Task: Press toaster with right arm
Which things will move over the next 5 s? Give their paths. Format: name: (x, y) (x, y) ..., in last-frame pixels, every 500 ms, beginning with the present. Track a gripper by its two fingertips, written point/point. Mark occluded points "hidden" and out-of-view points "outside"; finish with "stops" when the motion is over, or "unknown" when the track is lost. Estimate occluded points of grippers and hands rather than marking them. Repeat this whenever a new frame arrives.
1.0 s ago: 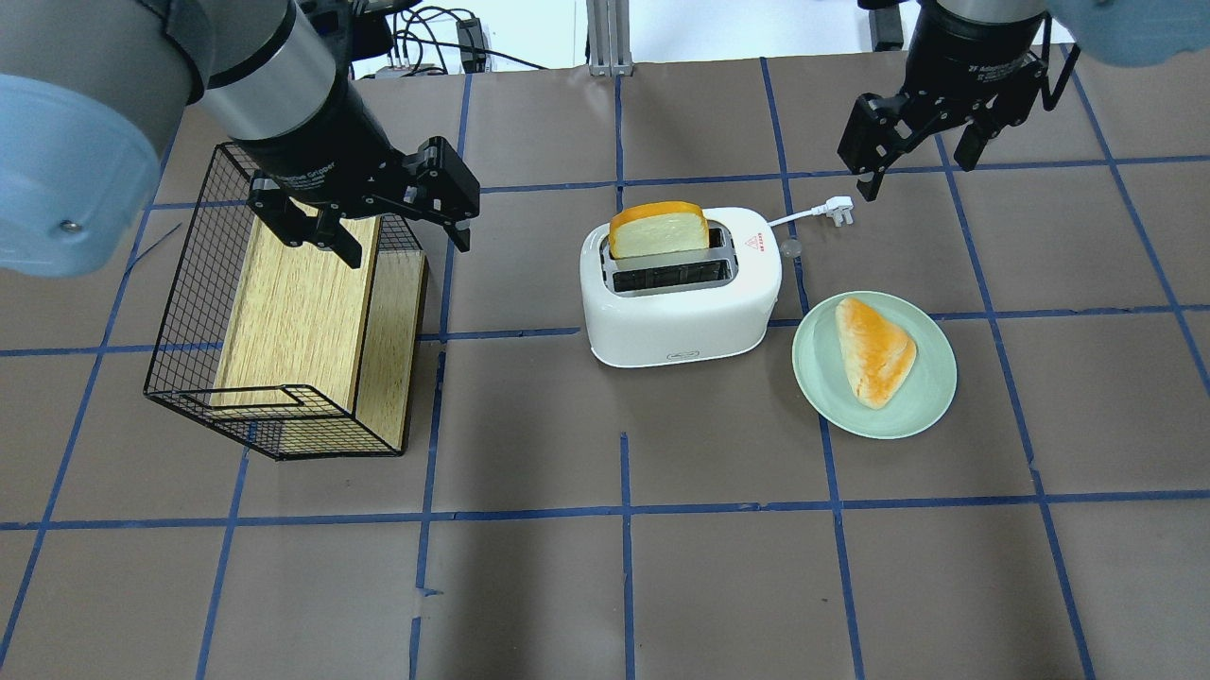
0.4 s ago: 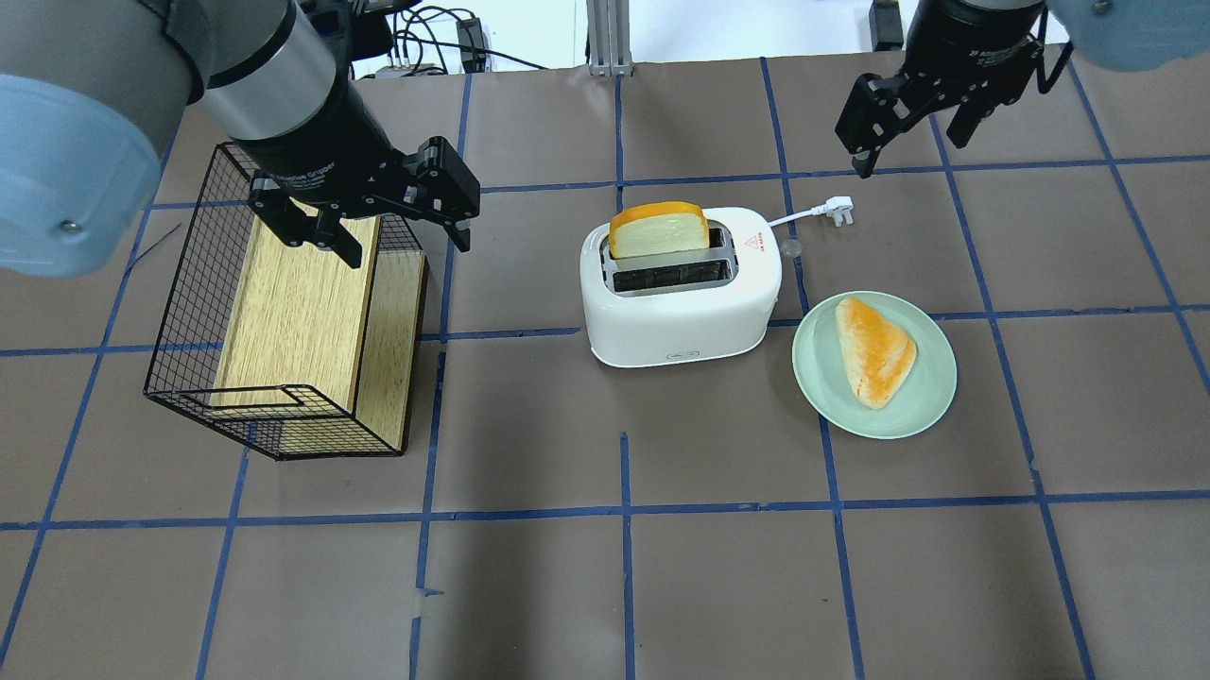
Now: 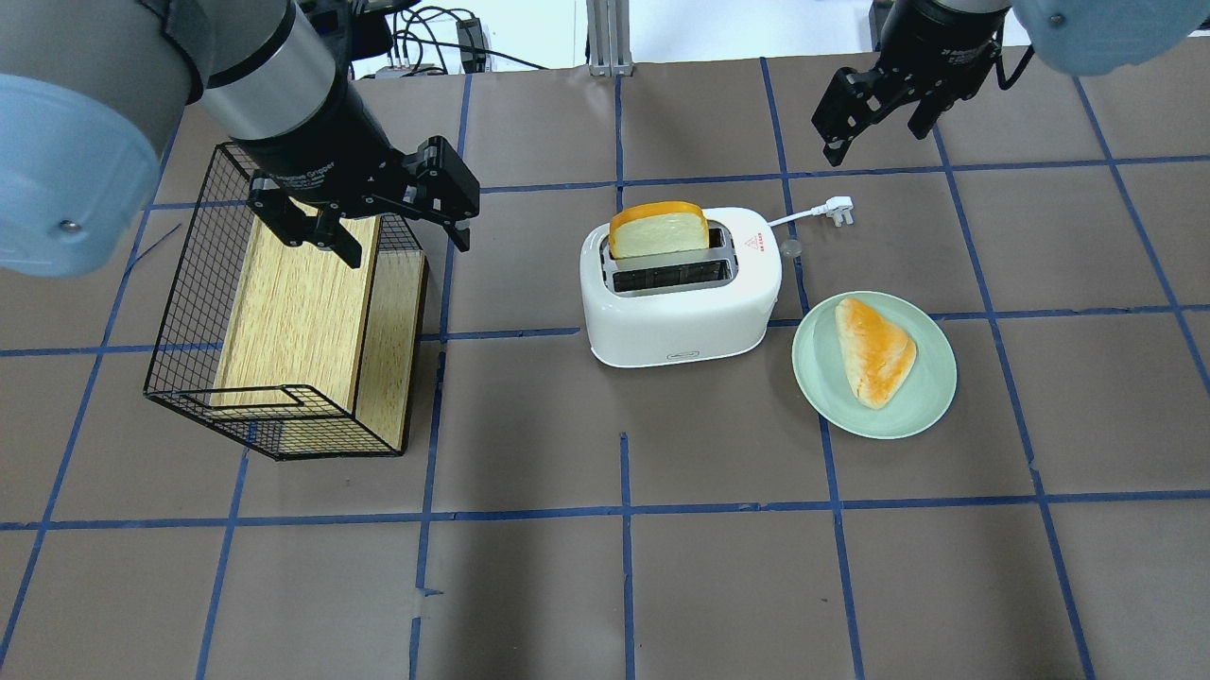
grey toaster lever: (790, 246) (790, 246) (790, 246) (790, 246) (790, 246) (790, 246) (790, 251) (789, 261) (786, 270) (787, 270) (790, 247)
right gripper: (834, 162)/(917, 134) (841, 178)/(886, 143) (844, 197)/(856, 184) (832, 222)/(845, 217) (817, 245)/(832, 244) (809, 255)/(824, 257) (809, 260)/(824, 262) (806, 272)/(821, 274) (800, 278)/(815, 280) (798, 282)/(813, 284) (812, 262)/(827, 264)

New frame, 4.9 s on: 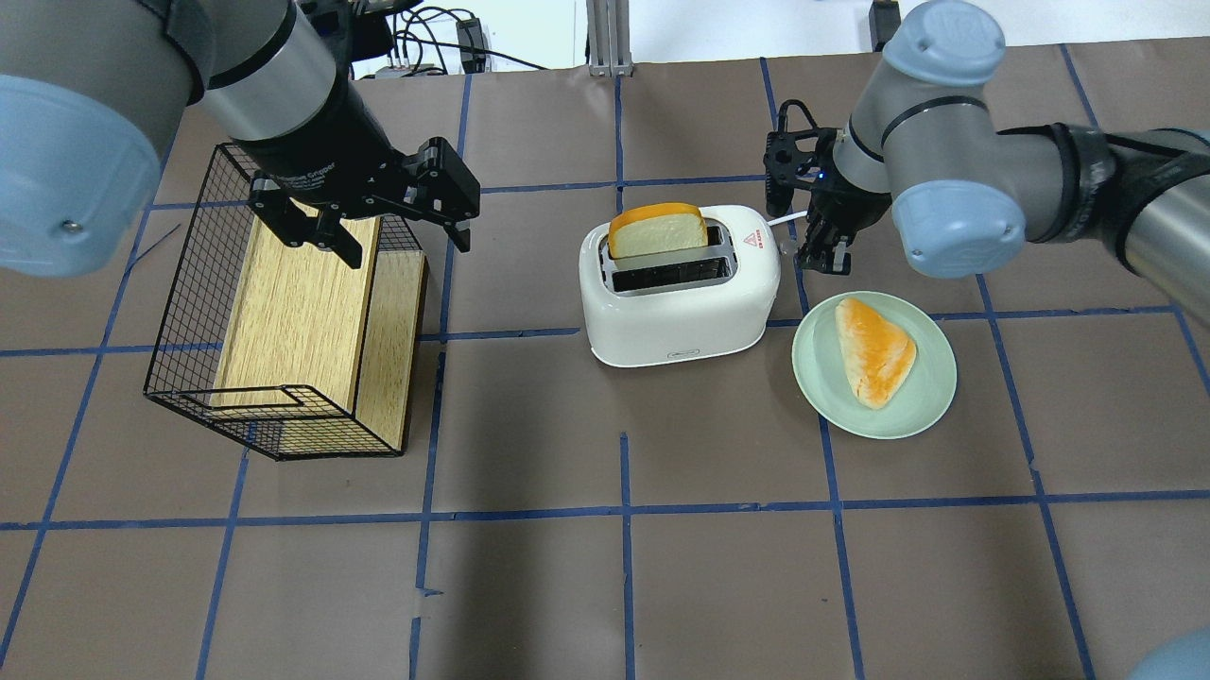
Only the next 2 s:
right gripper: (807, 268)/(822, 272) (837, 227)/(856, 212) (833, 230)/(878, 193) (850, 226)/(931, 197) (853, 226)/(951, 206)

